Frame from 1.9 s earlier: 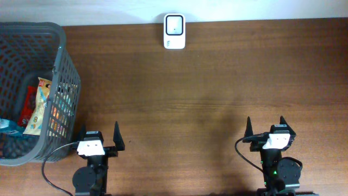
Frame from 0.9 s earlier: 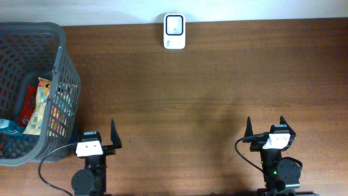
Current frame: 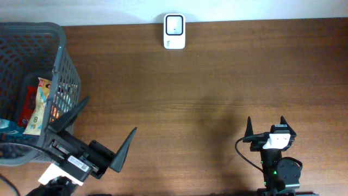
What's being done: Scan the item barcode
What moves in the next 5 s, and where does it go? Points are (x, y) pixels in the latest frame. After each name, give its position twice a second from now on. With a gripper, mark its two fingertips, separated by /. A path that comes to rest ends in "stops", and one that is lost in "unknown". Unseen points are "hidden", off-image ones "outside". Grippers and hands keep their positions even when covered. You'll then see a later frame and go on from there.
small orange tissue pack: (58, 115) hidden hidden hidden hidden hidden (58, 115) (58, 115) (58, 115) (27, 60) (124, 68)
robot's left gripper: (90, 95)/(133, 124) (106, 59)/(138, 88) (94, 70)/(126, 76) (113, 74)/(142, 82) (161, 77)/(185, 92) (109, 60)/(143, 63) outside/(1, 53) (20, 96)/(39, 82) (51, 115)/(66, 106) (29, 56)/(29, 56) (176, 58)/(177, 59)

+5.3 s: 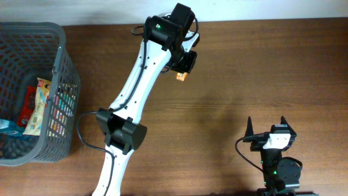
small orange tissue pack: (183, 73) (191, 71) (222, 66) stops
small teal tissue pack: (65, 101) (65, 101) (65, 101) (65, 101) (65, 101) (65, 101) (46, 40) (177, 54) (206, 65) (202, 70) (202, 70)
robot's left gripper: (187, 69)/(188, 70) (188, 66)/(189, 66) (199, 59)/(220, 68) (34, 40)/(69, 29) (35, 99)/(56, 86) (56, 111)/(68, 104) (35, 46)/(35, 46) (200, 46)/(200, 46) (194, 57)/(213, 65) (39, 51)/(72, 42) (28, 100)/(47, 87)

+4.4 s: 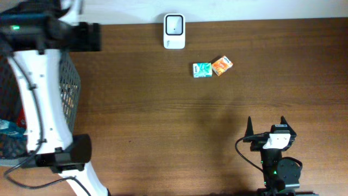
large yellow packet: hidden hidden hidden (61, 48) (151, 56) (176, 72) stops
red Hacks candy bag: (33, 108) (33, 108) (34, 109) (34, 109) hidden (34, 109) (34, 109) (34, 109) (34, 109) (34, 109) (16, 66)
robot's left gripper: (72, 41)/(105, 40) (18, 93)/(39, 78) (49, 107)/(51, 106) (14, 43)/(14, 43) (177, 56)/(177, 56) (152, 35)/(182, 42) (79, 57)/(111, 47) outside/(7, 48) (30, 99)/(54, 92) (30, 109)/(50, 107) (21, 73)/(21, 73)

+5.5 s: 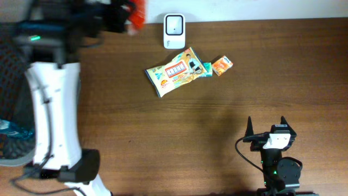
red Hacks candy bag: (135, 11) (170, 48) (198, 83) (205, 93) stops
blue mouthwash bottle: (12, 128) (12, 128) (12, 128) (12, 128) (12, 128) (12, 128) (10, 125) (6, 116) (56, 40) (177, 44) (220, 70)
robot's left gripper: (129, 5)/(129, 5) (198, 70)/(199, 70) (159, 42)/(182, 47) (15, 69)/(49, 47) outside outside/(3, 109) (4, 140)/(11, 121) (5, 130)/(8, 121) (16, 40)/(23, 29) (187, 39)/(197, 37) (221, 64)/(230, 65)

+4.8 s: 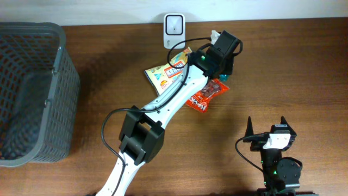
large yellow packet: (175, 72) (175, 72) (175, 72) (175, 72) (175, 72) (175, 72) (175, 72) (175, 72) (172, 73) (166, 73) (166, 73)
red Hacks candy bag: (205, 93) (205, 93) (205, 93) (205, 93) (205, 93) (205, 93) (205, 93) (205, 93) (197, 95) (181, 102) (181, 102)
blue mouthwash bottle: (219, 68) (224, 72) (224, 72) (224, 72) (224, 72) (224, 72) (224, 72) (222, 72) (218, 75) (210, 81) (212, 81)
robot's left gripper: (218, 61)/(227, 62) (219, 59)/(240, 61) (173, 45)/(204, 49) (103, 55)/(136, 49) (66, 57)/(98, 45) (61, 59)/(93, 46) stops
robot's right gripper: (250, 118)/(280, 117) (250, 118)/(280, 117) (250, 118)/(280, 117) (250, 118)/(280, 117) (250, 118)/(280, 117) (226, 134)/(252, 113) (230, 88)/(257, 70) (222, 58)/(248, 56) (219, 74)/(238, 62) (202, 81)/(222, 74) (206, 76)/(228, 82)

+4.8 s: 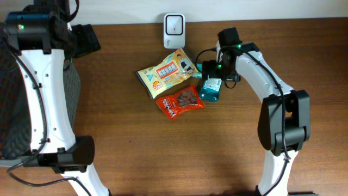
small teal tissue pack: (197, 70) (196, 70) (192, 69) stops
blue mouthwash bottle: (213, 82) (211, 81) (208, 79) (209, 81) (212, 83) (213, 85) (214, 87) (215, 87) (216, 87) (227, 90) (227, 90)
robot's right gripper: (204, 76)/(226, 77) (205, 83)/(221, 88) (208, 78)/(212, 79) (208, 79)/(224, 80) (205, 85)/(217, 84) (206, 89)/(223, 89) (205, 87)/(226, 81) (209, 88)/(223, 85) (206, 87)/(217, 89) (221, 88)/(241, 90) (220, 91)/(237, 93)

